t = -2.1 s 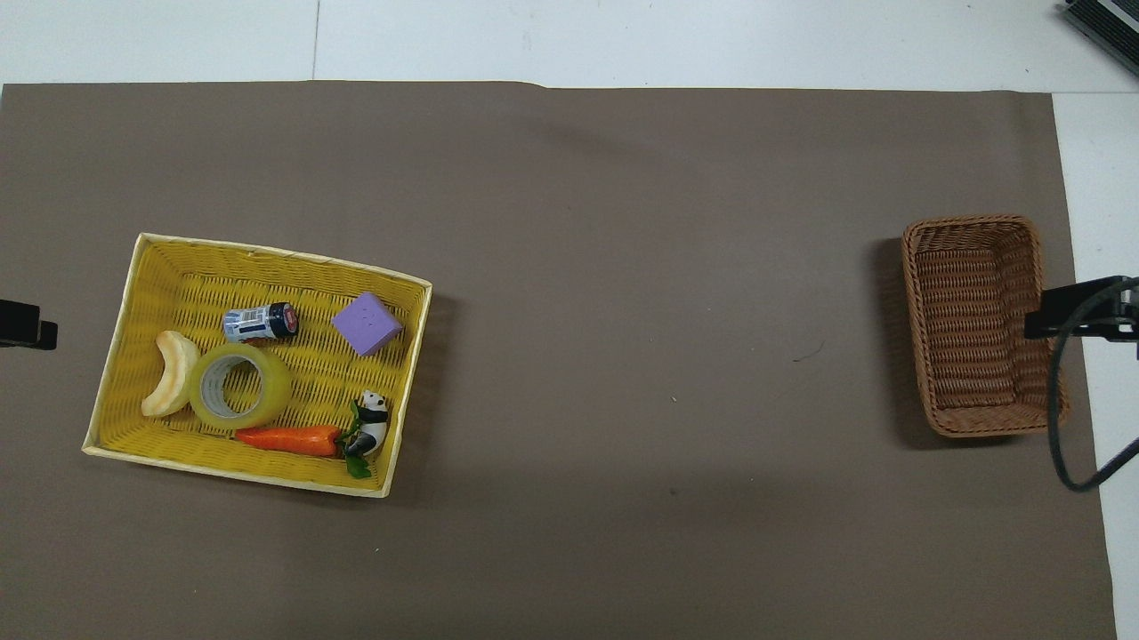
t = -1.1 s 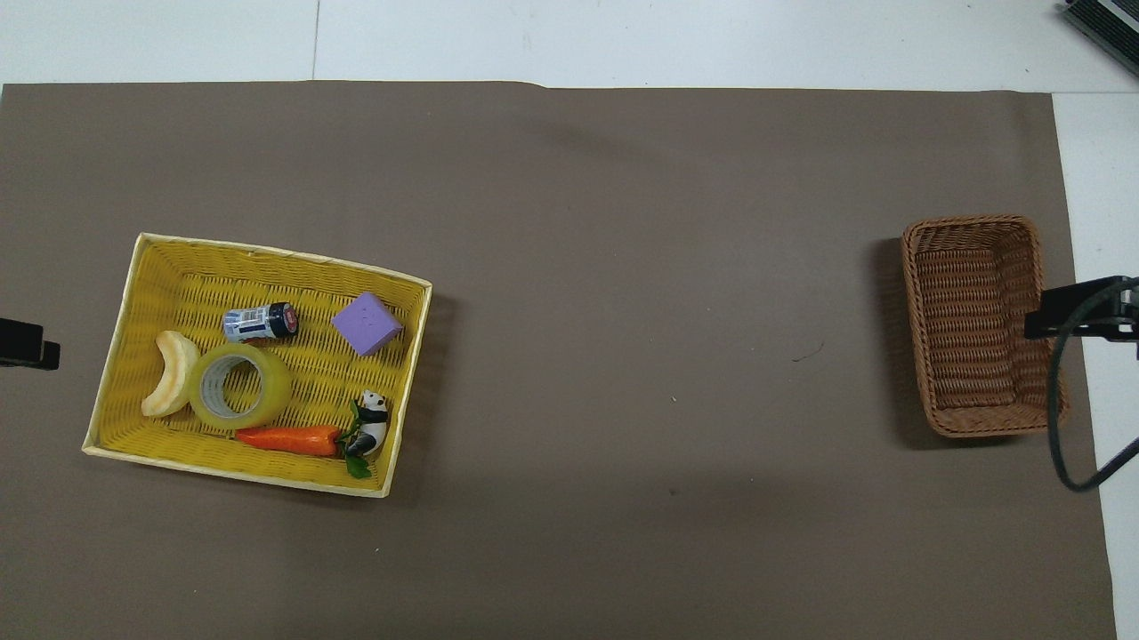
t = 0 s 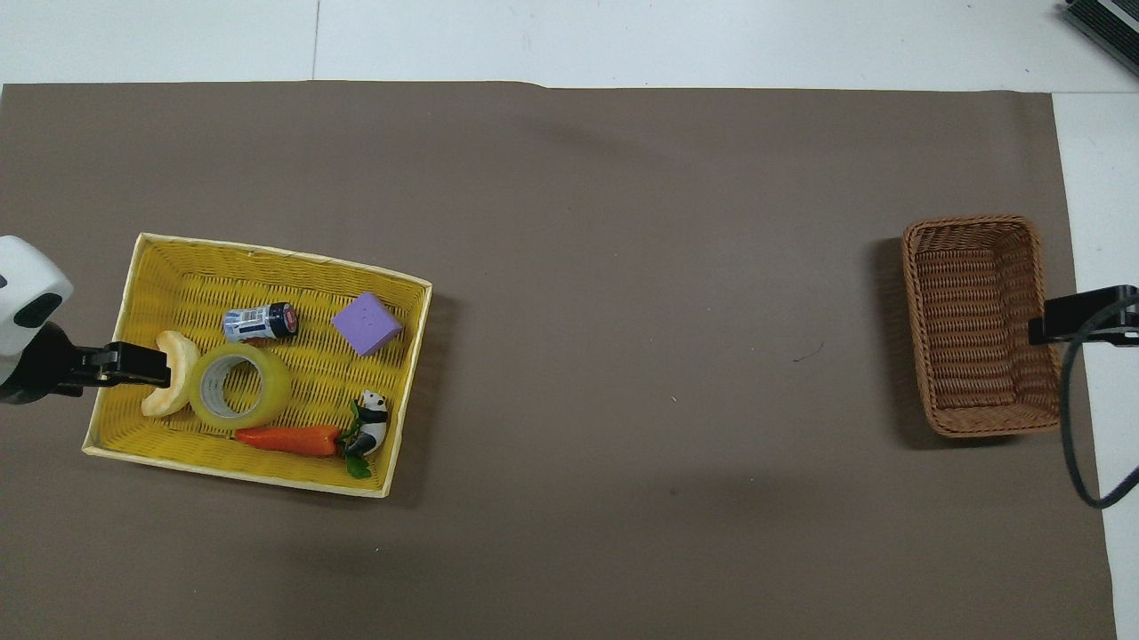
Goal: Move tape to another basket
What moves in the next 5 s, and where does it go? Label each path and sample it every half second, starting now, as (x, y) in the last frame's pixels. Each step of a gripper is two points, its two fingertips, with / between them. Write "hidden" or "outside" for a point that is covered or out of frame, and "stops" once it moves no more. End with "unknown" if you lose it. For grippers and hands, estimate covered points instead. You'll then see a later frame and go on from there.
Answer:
yellow tape roll: (239, 386) (239, 386) (240, 385) (235, 375) (202, 345) (179, 331) (306, 346) (436, 364) (454, 373) (469, 365) (497, 348)
robot's left gripper: (158, 375)/(74, 384) (190, 382)/(125, 393) (228, 395)/(192, 403) (213, 382)/(197, 385) (168, 349)/(149, 352) (138, 330)/(117, 332) (277, 347)/(257, 347) (404, 359)/(385, 358) (422, 368)/(402, 367) (436, 357)/(417, 357) (465, 346)/(447, 348)
robot's right gripper: outside/(1040, 332) outside/(1040, 334) outside/(1040, 335) outside/(1040, 335) (1111, 339)/(1009, 332) (961, 301)/(871, 293) (727, 337)/(641, 328) (580, 360)/(503, 342) (583, 330)/(519, 295) (559, 334)/(494, 296) (547, 339)/(486, 314)

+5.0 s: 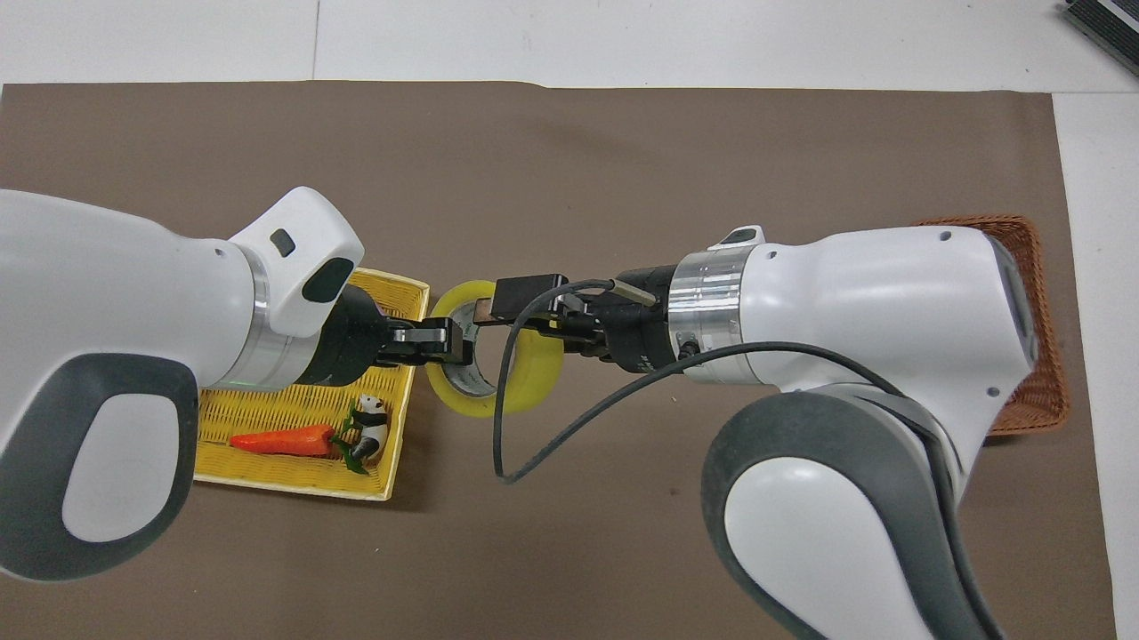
yellow tape roll: (495, 348) (539, 333) (572, 322) (715, 321) (891, 301) (976, 285) (997, 283) (992, 297) (976, 311) (970, 325) (970, 325)
robot's left gripper: (463, 347)/(445, 348) (478, 338)/(447, 345) (407, 287)/(343, 318) (309, 289)/(229, 309) (187, 326)/(94, 329) (168, 336)/(71, 335) stops
robot's right gripper: (549, 339)/(485, 313) (526, 330)/(502, 320) (542, 309)/(542, 309) (670, 320)/(670, 320) (868, 317)/(868, 317) (994, 293)/(994, 293) (992, 291)/(992, 291) (991, 307)/(975, 318) (1012, 290)/(950, 324) (1036, 257)/(963, 285) (981, 256)/(900, 272)

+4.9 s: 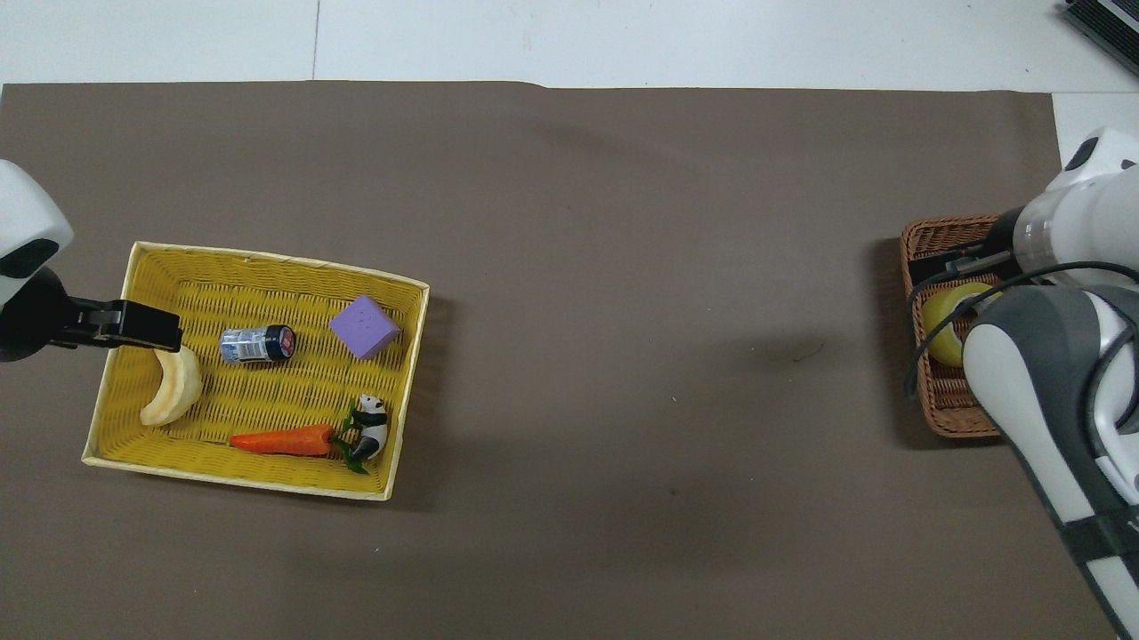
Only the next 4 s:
robot's right gripper: (995, 248)/(915, 268) (1029, 307)/(934, 302) outside/(1052, 350) outside/(1062, 359) outside/(1055, 358) outside/(1065, 353) outside/(1069, 343) stops

